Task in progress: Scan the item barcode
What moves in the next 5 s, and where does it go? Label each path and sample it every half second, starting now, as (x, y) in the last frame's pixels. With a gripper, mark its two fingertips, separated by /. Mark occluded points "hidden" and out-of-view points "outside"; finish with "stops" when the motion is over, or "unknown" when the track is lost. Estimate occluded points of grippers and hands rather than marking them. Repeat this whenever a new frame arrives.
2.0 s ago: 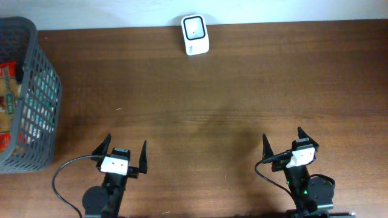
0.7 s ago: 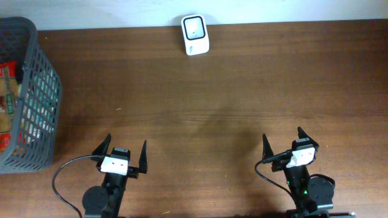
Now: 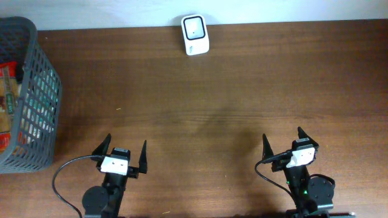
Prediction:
orange spaghetti pack: (6, 106) (6, 106) (6, 106) (6, 106) (6, 106) (6, 106) (6, 106) (6, 106) (5, 106) (16, 85) (82, 70)
robot's left gripper: (111, 135)/(144, 141) (111, 136)/(143, 142) (111, 136)/(143, 142) (104, 134)/(140, 141) (103, 127)/(139, 134) (97, 86)/(135, 93) outside/(33, 51) outside (2, 122)/(15, 120) outside (96, 89)/(103, 89)

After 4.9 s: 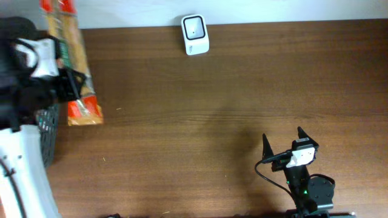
orange spaghetti pack: (72, 59) (124, 112) (137, 119) (147, 121) (165, 125) (176, 127) stops
white and blue snack bag: hidden (13, 113) (13, 113) (13, 113) (13, 113) (13, 113) (13, 113) (13, 113) (34, 114) (88, 118) (141, 122)
robot's left gripper: (74, 78)/(80, 77) (129, 127)/(134, 126) (138, 131)/(143, 130) (142, 132)/(147, 132) (162, 132)/(166, 131) (135, 61)/(169, 68) outside outside/(21, 120) outside (105, 88)/(105, 88) (151, 126)/(159, 125)

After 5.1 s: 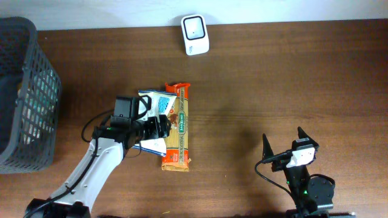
white tube with gold cap: (28, 115) (28, 115) (28, 114) (29, 110) (25, 111) (38, 56) (169, 124) (189, 127) (198, 128) stops
small teal tissue pack: (42, 114) (42, 114) (42, 114) (42, 114) (42, 114) (42, 114) (42, 114) (42, 114) (42, 114) (52, 109) (75, 98)
robot's left gripper: (144, 126)/(169, 123) outside/(11, 56) outside/(14, 113) (12, 112)/(33, 105) (26, 111)/(26, 111) (40, 60)/(42, 59) (170, 126)/(172, 127) (187, 127)/(203, 127) (38, 46)/(78, 33) (13, 107)/(37, 95) (38, 108)/(38, 108)

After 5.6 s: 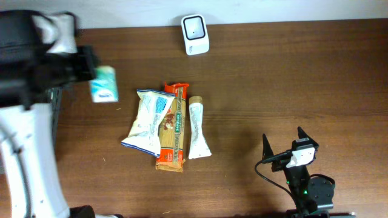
small teal tissue pack: (104, 84) (180, 135) (185, 138) stops
mint green wipes pouch: hidden (42, 88) (42, 88) (41, 84) (41, 61) (127, 83) (172, 121) stops
small teal tissue pack: hidden hidden hidden (52, 92) (47, 74) hidden (21, 81) (22, 82) (24, 84) (25, 84) (33, 83)
robot's left gripper: (101, 60)/(101, 60) (175, 85)/(195, 86) outside/(2, 69) (37, 87)/(50, 84) outside (160, 96)/(161, 97) outside/(38, 28) outside/(19, 66) (19, 72)/(21, 71) (23, 73)/(28, 71) (32, 101)/(50, 90)

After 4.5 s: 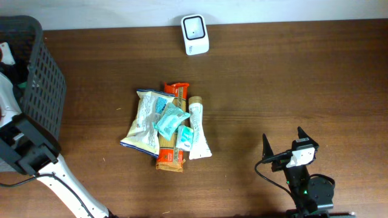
small teal tissue pack: (25, 84) (33, 83) (37, 83) (41, 84) (40, 83) (39, 83) (39, 83) (39, 83) (41, 81) (37, 74) (38, 60)
robot's left gripper: (23, 73)/(28, 71) (32, 101)/(50, 90) (22, 82)/(33, 79) (16, 83)/(41, 79) (20, 65)/(24, 63) (6, 42)/(9, 41) (93, 52)/(93, 52) (7, 41)/(52, 36) outside/(23, 77) (28, 84)/(34, 83) outside

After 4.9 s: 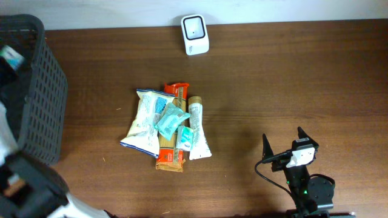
small teal tissue pack: (11, 58) (147, 68) (181, 98) (215, 128) (235, 146) (235, 146) (234, 146) (229, 128) (220, 94) hidden hidden
robot's left gripper: (2, 68)/(2, 68) (135, 69)/(135, 69) (224, 110)/(225, 110) (151, 83)/(179, 92) (122, 84)/(151, 94) stops
robot's right gripper: (265, 134)/(296, 127) (265, 134)/(296, 127) (265, 134)/(296, 127) (265, 134)/(296, 127) (262, 135)/(293, 125) (246, 127)/(269, 113) (241, 142)/(251, 138) (240, 151)/(243, 150) (226, 98)/(226, 98) (211, 47)/(211, 47) (206, 28)/(206, 28)

